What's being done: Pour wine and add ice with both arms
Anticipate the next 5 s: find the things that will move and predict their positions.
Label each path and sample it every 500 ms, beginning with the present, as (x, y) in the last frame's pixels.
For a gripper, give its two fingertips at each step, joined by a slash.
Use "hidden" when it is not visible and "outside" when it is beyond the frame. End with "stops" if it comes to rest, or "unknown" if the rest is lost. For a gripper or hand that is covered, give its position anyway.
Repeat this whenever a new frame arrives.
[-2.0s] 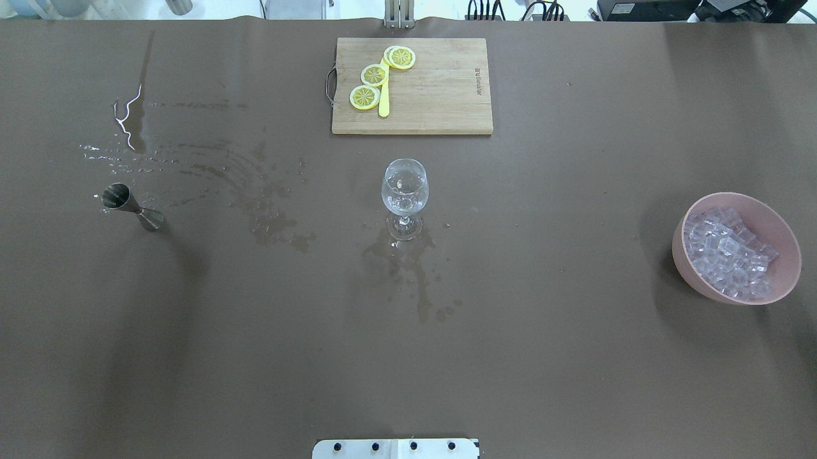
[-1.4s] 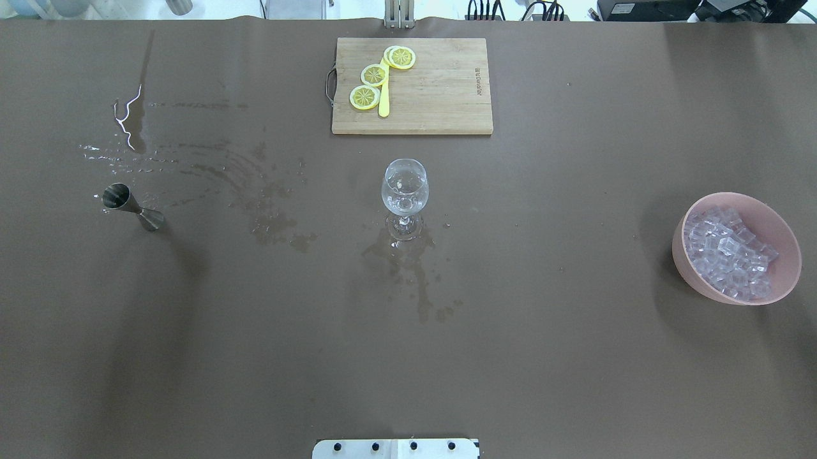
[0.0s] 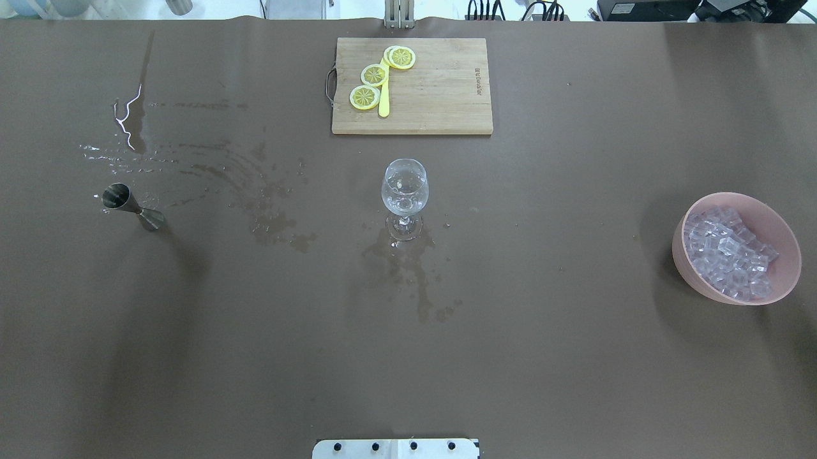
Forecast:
robot's left gripper: outside outside outside outside outside/(13, 128) outside/(57, 138) (29, 157)/(85, 167) (31, 187)/(84, 192) (36, 203)/(92, 205) (62, 229)/(116, 228) (78, 239)/(131, 238)

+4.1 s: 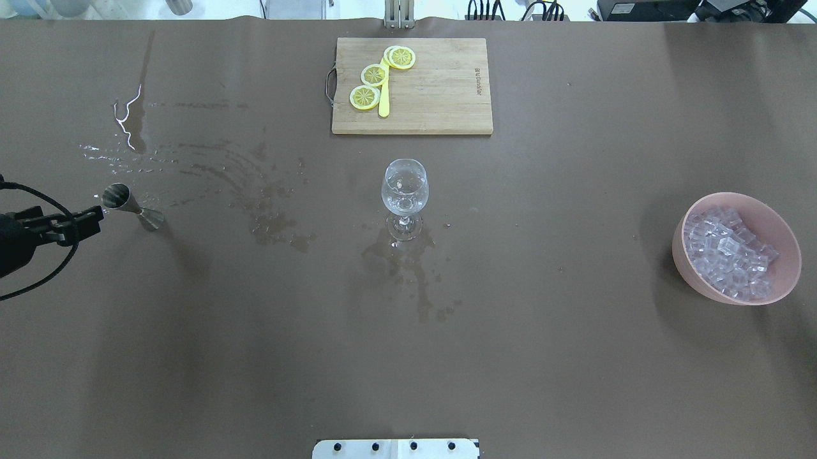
robot's left gripper: (44, 210)/(100, 211) (67, 236)/(120, 234) (83, 238)/(135, 237) (100, 237)/(149, 236) (110, 230)/(158, 229) (113, 222)/(160, 221) (112, 221)/(158, 219) (118, 221)/(161, 219) (119, 221)/(163, 219) (113, 220)/(158, 218) (110, 211)/(156, 209)

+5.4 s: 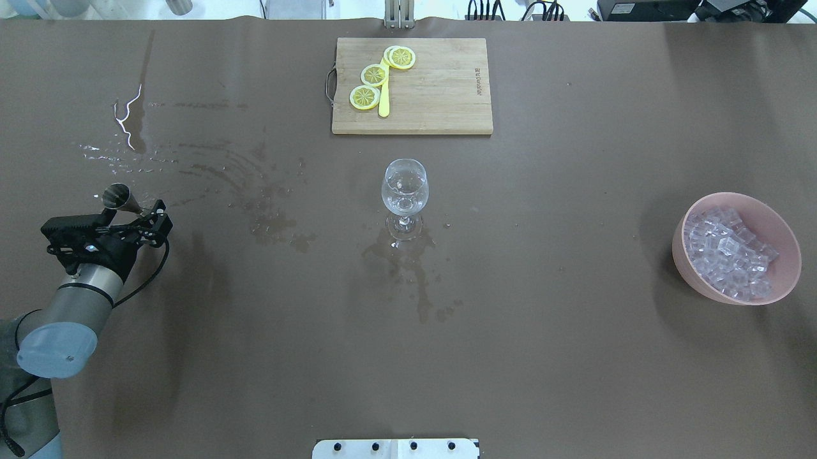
steel jigger: (133, 207) (133, 207) (133, 207) (134, 206) (135, 204) (135, 199) (138, 193) (161, 178) (204, 168) (249, 160) (290, 153)
robot's left gripper: (116, 205)/(162, 202) (118, 200)/(163, 197) (129, 194)/(158, 192) (134, 192)/(154, 191) (136, 192)/(152, 191) (140, 190)/(150, 190) (144, 184)/(154, 183) (167, 167)/(177, 167) (218, 161)/(227, 160) (266, 148)/(277, 150) (302, 144)/(312, 147)

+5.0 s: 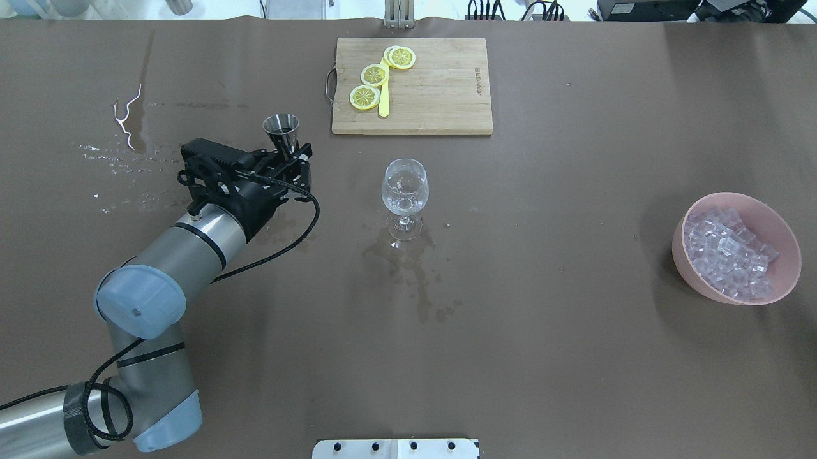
steel jigger: (290, 153) (319, 173) (329, 180) (334, 177) (338, 171) (341, 171) (348, 173) (354, 173) (356, 177) (358, 182) (365, 182)
robot's left gripper: (302, 144)/(312, 147) (334, 167)/(343, 171) (345, 174)/(354, 179) (350, 171)/(360, 177) (354, 159)/(364, 165) (352, 164)/(362, 171) (363, 165)/(373, 172) (365, 167)/(375, 174) (362, 176)/(372, 184) (359, 188)/(369, 195) (365, 192)/(374, 200)

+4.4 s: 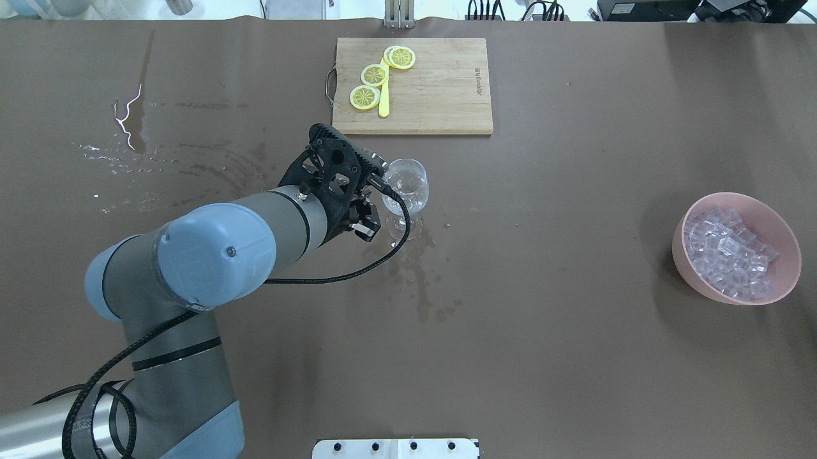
steel jigger: (357, 182) (364, 182) (370, 181) (375, 182) (378, 183) (381, 184) (383, 182) (385, 176) (390, 168) (391, 163) (389, 160)
robot's left gripper: (359, 185)/(369, 193) (364, 192)/(374, 200) (370, 191)/(379, 200) (369, 193)/(378, 202) (374, 193)/(383, 202) (368, 194)/(377, 203) (365, 192)/(374, 201) (360, 185)/(368, 195) (359, 172)/(368, 182) (354, 165)/(363, 176) (354, 164)/(362, 175)

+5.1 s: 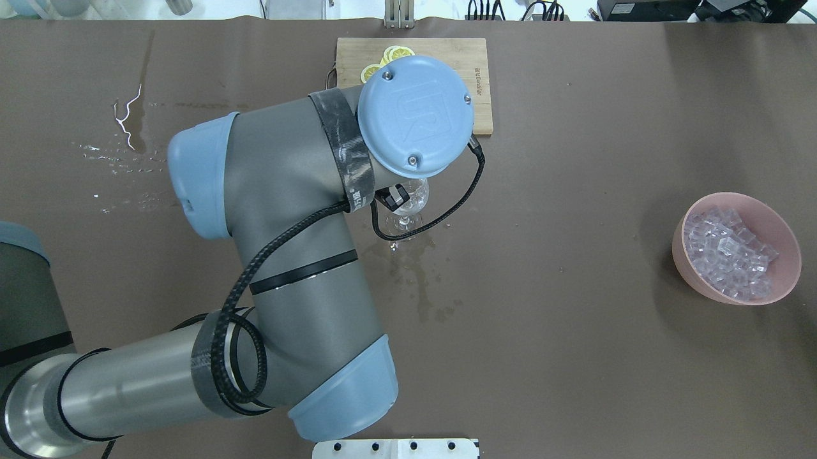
steel jigger: (388, 159) (351, 143) (305, 126) (241, 110) (190, 107) (160, 119) (141, 126) (132, 130) (123, 134) (129, 143) (133, 149)
robot's left gripper: (355, 163)/(363, 174) (340, 143)/(349, 153) (306, 125)/(316, 132) (245, 101)/(257, 106) (195, 103)/(206, 105) (169, 115)/(180, 116) (149, 116)/(159, 116) (124, 107)/(135, 107) (129, 124)/(139, 123) (134, 134)/(144, 133) (136, 141)/(146, 141)

